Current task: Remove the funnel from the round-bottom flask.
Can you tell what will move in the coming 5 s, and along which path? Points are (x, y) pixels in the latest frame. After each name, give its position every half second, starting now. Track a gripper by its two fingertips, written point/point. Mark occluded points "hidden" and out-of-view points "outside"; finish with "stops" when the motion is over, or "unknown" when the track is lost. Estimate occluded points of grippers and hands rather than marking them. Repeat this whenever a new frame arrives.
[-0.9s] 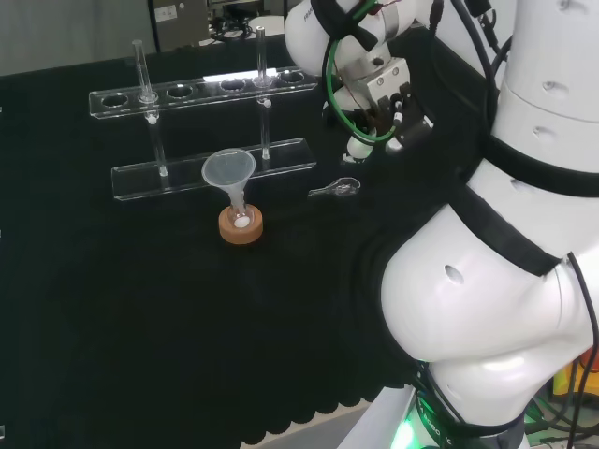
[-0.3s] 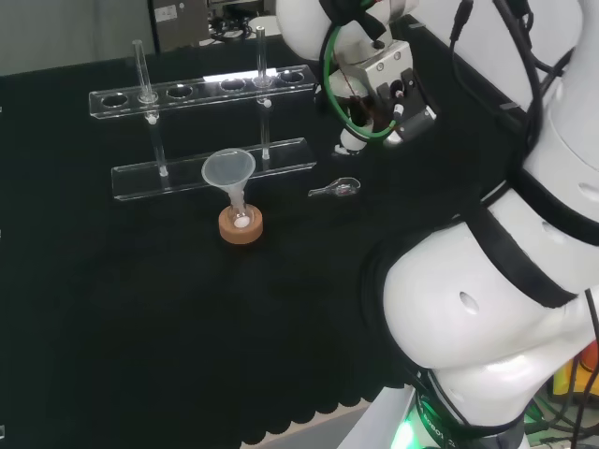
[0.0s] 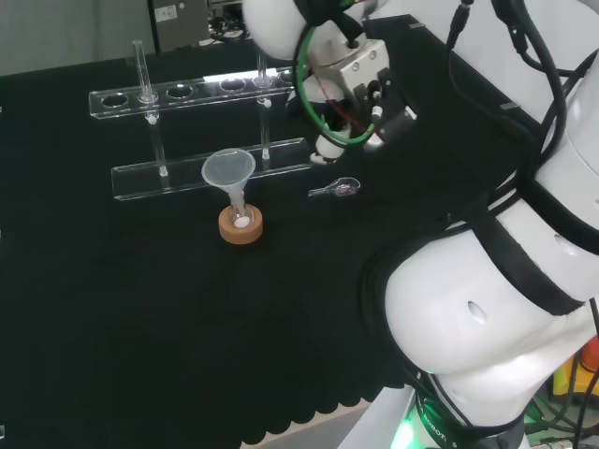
robot gripper: (314, 165)/(290, 109) (281, 172)/(254, 114) (261, 182)/(235, 123) (246, 189)/(219, 128) (240, 198)/(214, 139) (238, 204)/(213, 148) (238, 207)/(214, 151) (237, 201)/(219, 156) (236, 190)/(224, 164) (236, 193)/(226, 167) (236, 197)/(226, 169)

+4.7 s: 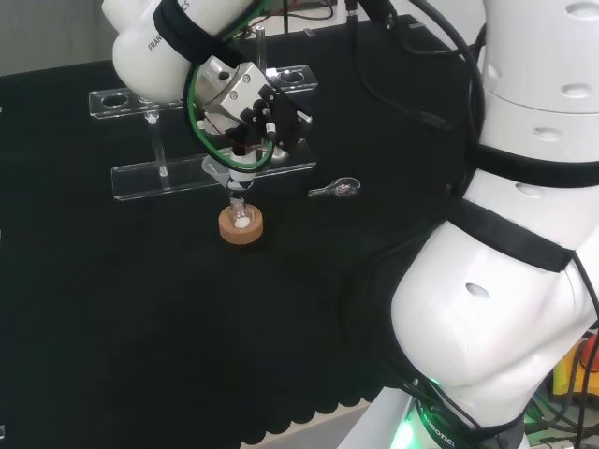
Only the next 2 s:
translucent plastic funnel: (230, 172) (230, 172) (230, 170) (230, 161) (230, 152)
robot gripper: (237, 195)/(226, 168) (236, 198)/(226, 169) (236, 197)/(226, 169) (236, 188)/(226, 160) (237, 179)/(226, 151)

